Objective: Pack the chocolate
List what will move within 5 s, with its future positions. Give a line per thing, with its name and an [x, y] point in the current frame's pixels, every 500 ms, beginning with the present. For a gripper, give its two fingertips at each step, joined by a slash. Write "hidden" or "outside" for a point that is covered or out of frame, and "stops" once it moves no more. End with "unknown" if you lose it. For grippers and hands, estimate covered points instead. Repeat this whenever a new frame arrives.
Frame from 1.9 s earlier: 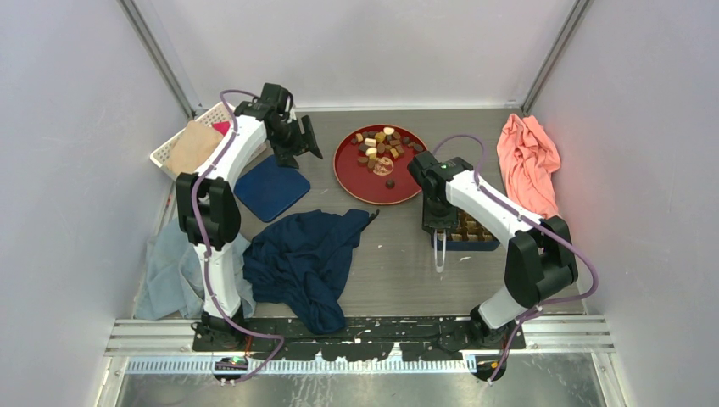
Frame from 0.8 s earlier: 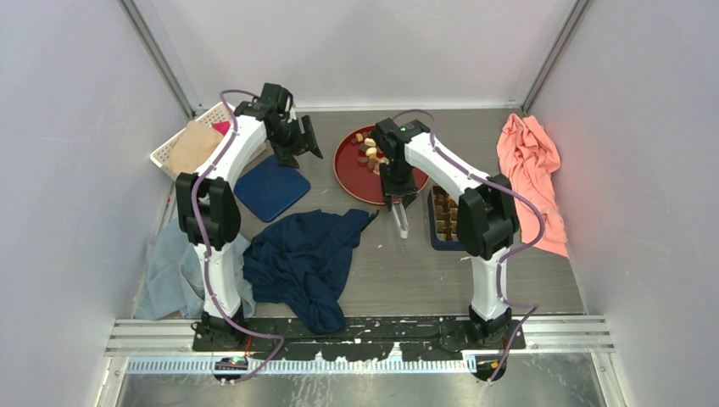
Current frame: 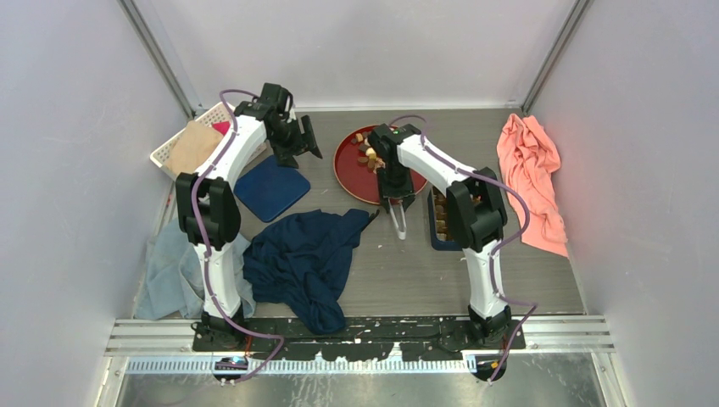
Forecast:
metal tongs: [397, 211] [394, 209] [397, 208] [402, 202] [415, 211] [438, 232] [451, 242] [452, 238] [453, 236] [454, 234] [435, 213]
robot's right gripper: [389, 211]/[403, 210] [388, 207]/[401, 206] [391, 206]/[403, 205] [393, 197]/[405, 196] [410, 204]/[423, 204] [439, 226]/[452, 227] [448, 241]/[462, 242] [449, 232]/[462, 233] [448, 229]/[462, 231] [449, 229]/[462, 230] [419, 190]/[428, 191]

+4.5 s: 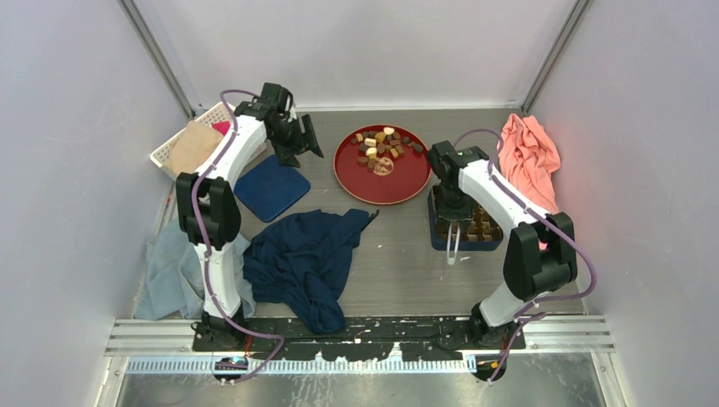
metal tongs: [454, 234] [434, 211] [414, 188] [407, 182] [404, 184] [405, 180] [414, 184] [425, 190] [438, 201] [459, 235] [463, 241]
robot's right gripper: [450, 229]/[461, 230] [416, 190]/[425, 191] [404, 186]/[413, 186] [401, 184]/[413, 185] [397, 186]/[410, 186] [398, 177]/[410, 177] [400, 178]/[410, 178] [405, 179]/[415, 179] [435, 195]/[446, 196] [457, 231]/[469, 233] [462, 236]/[473, 240]

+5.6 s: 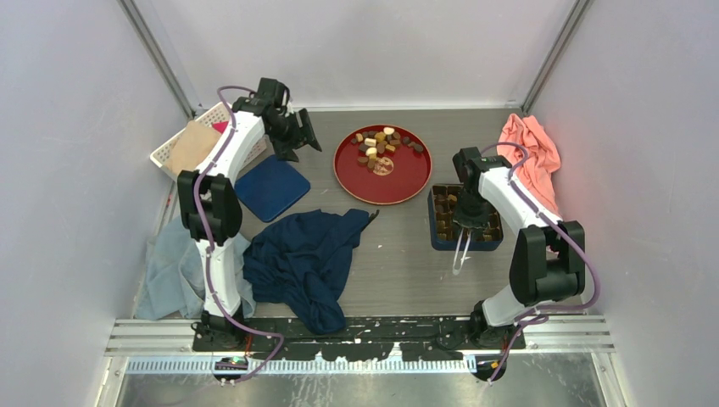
metal tongs: [464, 243] [465, 239] [467, 235] [456, 222] [437, 203] [417, 183] [408, 176] stops
robot's right gripper: [461, 236]/[472, 239] [461, 232]/[472, 235] [461, 233]/[475, 236] [450, 193]/[460, 194] [407, 176]/[417, 177] [405, 172]/[416, 175] [402, 172]/[413, 176] [403, 176]/[413, 181] [403, 168]/[414, 173] [404, 175]/[415, 179] [405, 178]/[417, 183]

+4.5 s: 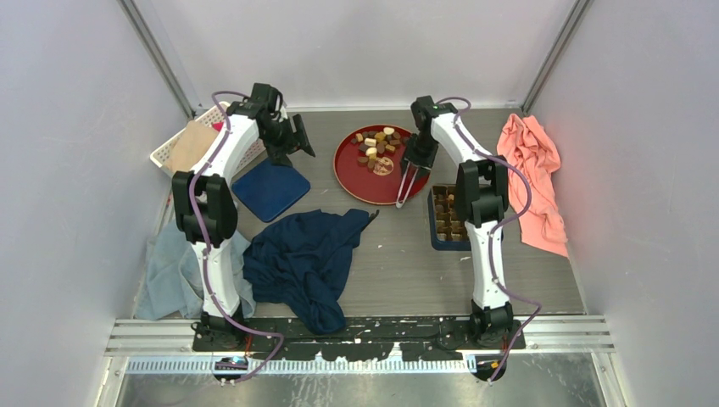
metal tongs: [409, 178] [409, 177] [410, 177] [410, 177] [409, 177] [411, 178] [425, 187] [445, 206] [469, 231] [476, 236] [476, 232]
robot's right gripper: [404, 175]/[415, 180] [405, 178]/[417, 183] [406, 174]/[418, 178] [404, 175]/[415, 179] [404, 177]/[415, 181] [405, 177]/[415, 181] [412, 175]/[423, 177] [456, 213]/[468, 218] [470, 235]/[482, 241] [471, 232]/[482, 237] [471, 229]/[482, 235]

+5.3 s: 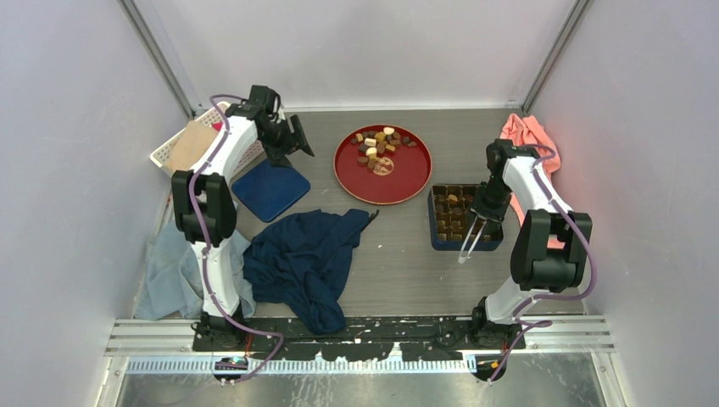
metal tongs: [476, 232] [476, 232] [477, 215] [397, 189] [395, 182] [394, 177] [391, 176] [389, 179] [386, 181] [382, 183] [375, 186]
robot's right gripper: [471, 229]/[482, 235] [470, 228]/[483, 235] [474, 212]/[481, 216] [392, 183]/[400, 184] [389, 182]/[401, 184] [387, 176]/[400, 178] [383, 174]/[394, 176] [382, 179]/[392, 181] [382, 184]/[390, 186] [377, 185]/[386, 187] [369, 186]/[379, 188]

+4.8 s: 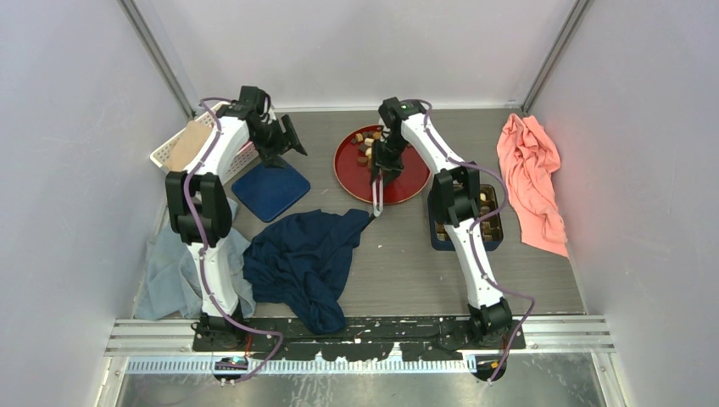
metal tongs: [377, 184] [370, 190] [373, 194] [377, 195] [381, 192] [393, 191] [414, 214] [435, 238] [445, 251] stops
robot's right gripper: [371, 184]/[381, 187] [362, 190]/[373, 191] [367, 196]/[379, 197] [369, 197]/[380, 197] [375, 195]/[385, 195] [386, 185]/[398, 185] [411, 200]/[423, 200] [430, 231]/[442, 232] [438, 248]/[452, 249] stops

